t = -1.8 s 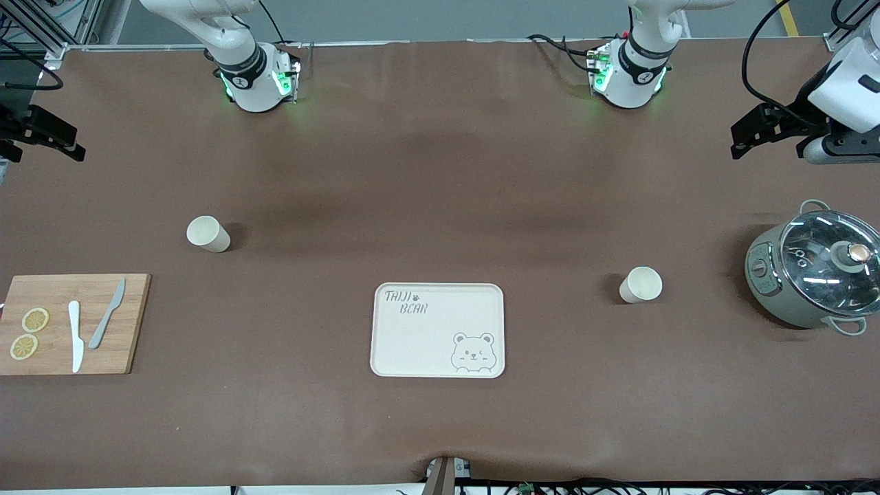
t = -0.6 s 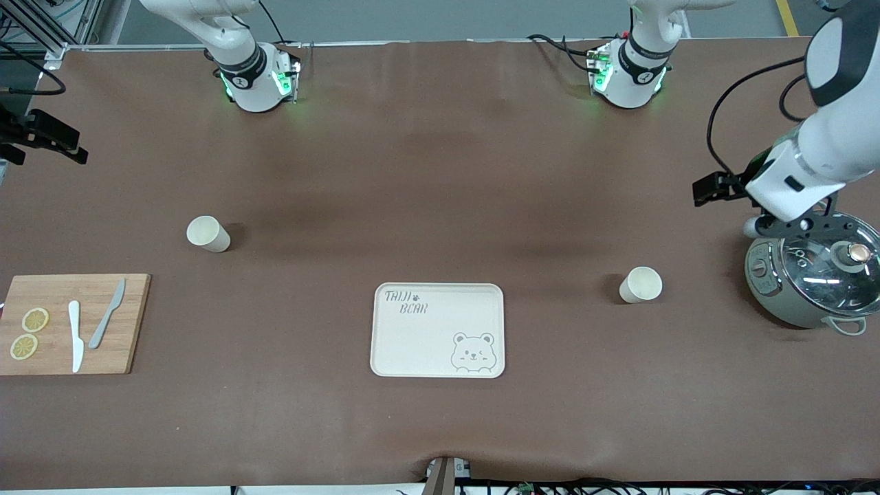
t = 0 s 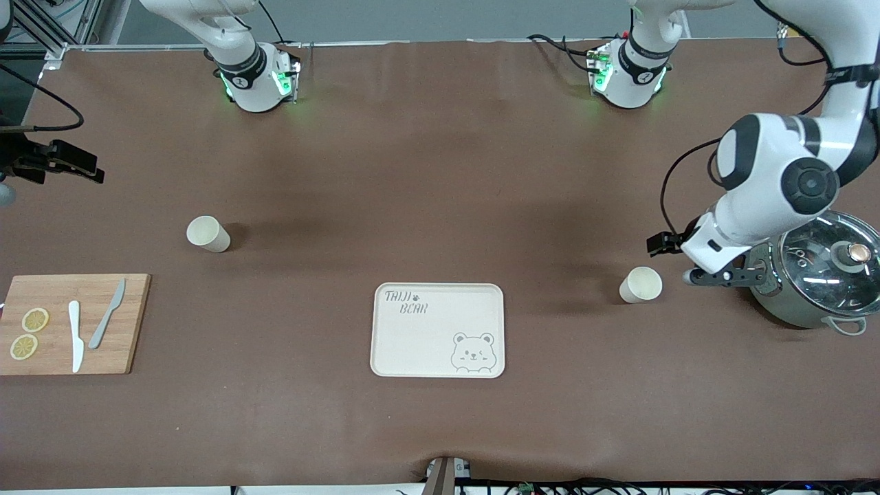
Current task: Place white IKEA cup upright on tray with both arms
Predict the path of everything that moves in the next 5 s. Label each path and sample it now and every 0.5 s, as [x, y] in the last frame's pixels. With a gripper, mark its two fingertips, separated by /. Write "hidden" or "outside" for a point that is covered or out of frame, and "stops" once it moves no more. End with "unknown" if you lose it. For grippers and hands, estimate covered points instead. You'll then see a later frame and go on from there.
white cup: [641, 285] [641, 285] [639, 286] [626, 289] [577, 297] [519, 311] [484, 313] [476, 315] stops
robot's left gripper: [654, 253]/[696, 253] [643, 271]/[675, 271] [644, 280]/[656, 279] [646, 290]/[648, 290] [586, 301]/[587, 302] [531, 317]/[532, 317] [491, 319]/[493, 320] [488, 321]/[489, 321] [484, 322]/[496, 324] [483, 321]/[524, 326] [528, 311]/[574, 313]
robot's right gripper: [46, 179]/[101, 178] [54, 184]/[107, 183] [71, 193]/[120, 194] [106, 213]/[149, 214] [128, 217]/[168, 219] [145, 223]/[183, 224] [164, 226]/[199, 228] [173, 234]/[203, 235] [189, 235]/[194, 236] [191, 235]/[192, 235] [195, 241]/[197, 241]

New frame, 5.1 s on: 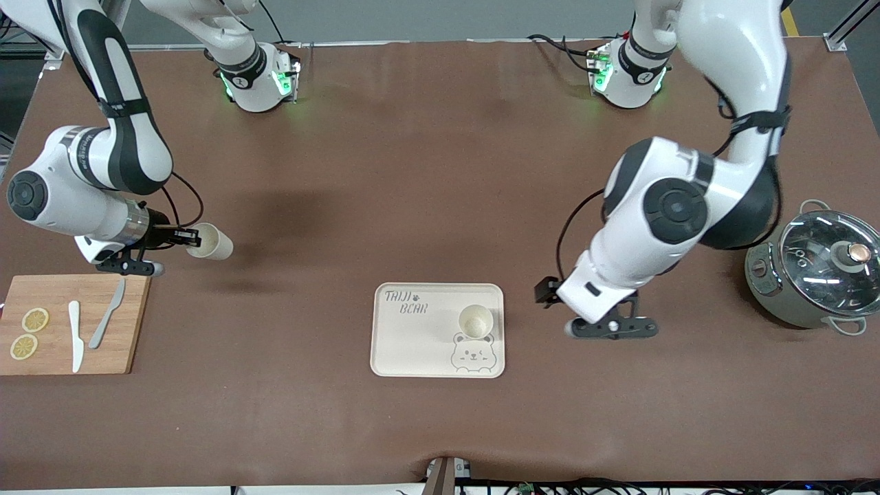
white cup: [210, 242] [262, 257] [314, 273] [359, 284] [385, 292] [393, 301] stops
robot's left gripper: [545, 304]/[592, 304] [621, 271]/[671, 264] [654, 237]/[708, 228] [671, 216]/[726, 208] [695, 205]/[752, 198] [706, 188]/[762, 181] [709, 184]/[765, 179] [711, 192]/[768, 187] [711, 194]/[768, 189] [712, 187]/[769, 182] [717, 184]/[775, 181]
robot's right gripper: [196, 242]/[198, 242] [238, 252]/[239, 253] [295, 267]/[297, 268] [348, 279]/[350, 279] [382, 284]/[383, 285] [383, 295]/[385, 296] [377, 294]/[388, 302] [367, 283]/[396, 304] [363, 274]/[396, 295] [334, 268]/[368, 293] [263, 250]/[300, 279]

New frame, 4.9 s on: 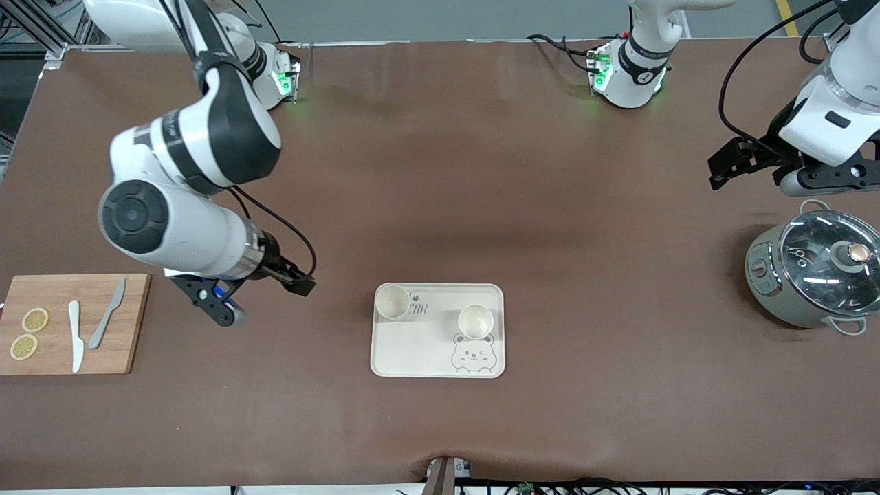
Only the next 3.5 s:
robot's left gripper: [715, 185]/[772, 181] [732, 180]/[791, 177] [732, 178]/[791, 176] [733, 177]/[792, 174] [731, 177]/[791, 174] [731, 177]/[790, 174] [738, 173]/[798, 170] [741, 165]/[802, 162]
robot's right gripper: [274, 251]/[310, 281] [200, 241]/[241, 265] [117, 224]/[162, 238] [67, 185]/[115, 194] [36, 159]/[90, 163] [32, 159]/[89, 160] [44, 158]/[102, 158] [43, 158]/[101, 158]

